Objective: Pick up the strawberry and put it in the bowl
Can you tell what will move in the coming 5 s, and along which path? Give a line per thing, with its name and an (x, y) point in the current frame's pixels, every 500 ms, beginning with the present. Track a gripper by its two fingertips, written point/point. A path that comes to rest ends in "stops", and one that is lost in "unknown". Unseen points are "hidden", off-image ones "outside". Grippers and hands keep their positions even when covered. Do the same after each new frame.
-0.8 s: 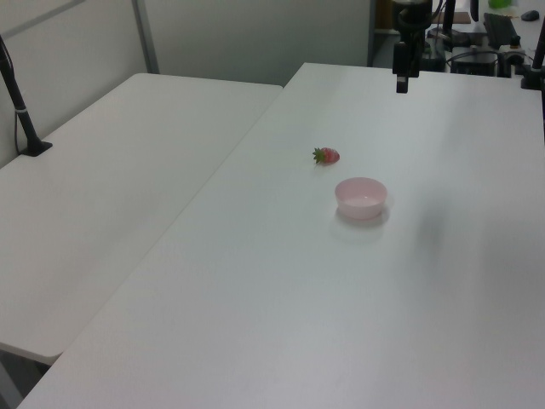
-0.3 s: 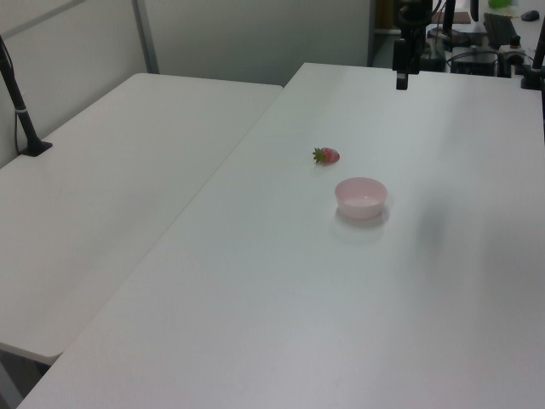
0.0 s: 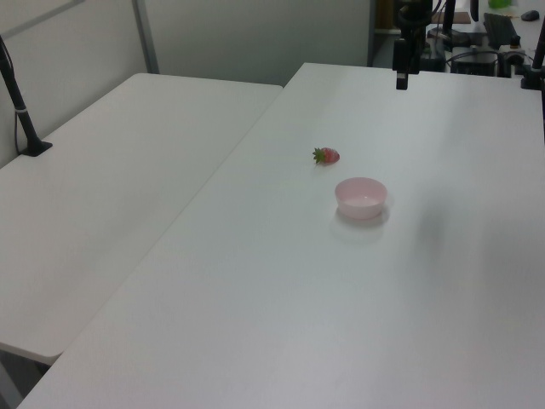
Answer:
red strawberry: (327, 156) (327, 156) (327, 156) (327, 156) (327, 156) (327, 155) (326, 150) (319, 128) (344, 168) (324, 188) (324, 186)
gripper: (414, 75)/(402, 89) (402, 76)/(390, 91) (343, 111)/(332, 129) (332, 132)/(327, 152) (333, 149)/(330, 169) (327, 150)/(325, 164) (327, 149)/(326, 160) (318, 121)/(316, 132) (344, 138)/(344, 150) (353, 166)/(353, 179) (349, 154)/(345, 167)

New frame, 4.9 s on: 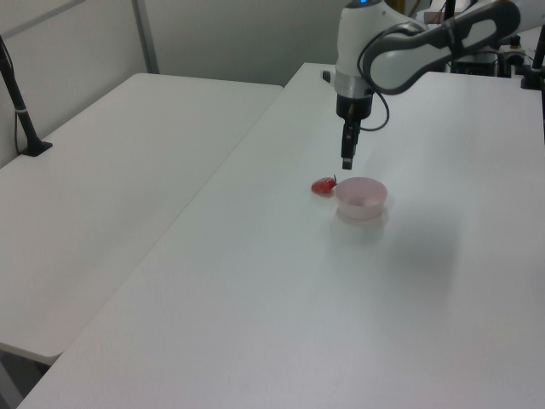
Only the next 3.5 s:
red strawberry: (324, 186) (324, 186) (324, 186) (324, 185) (318, 164) (334, 166) (352, 186) (360, 200)
gripper: (351, 156)/(347, 169) (330, 167)/(322, 182) (326, 181)/(320, 194) (324, 182)/(320, 191) (317, 167)/(312, 176) (331, 157)/(327, 165) (350, 172)/(346, 186) (371, 138)/(365, 156)

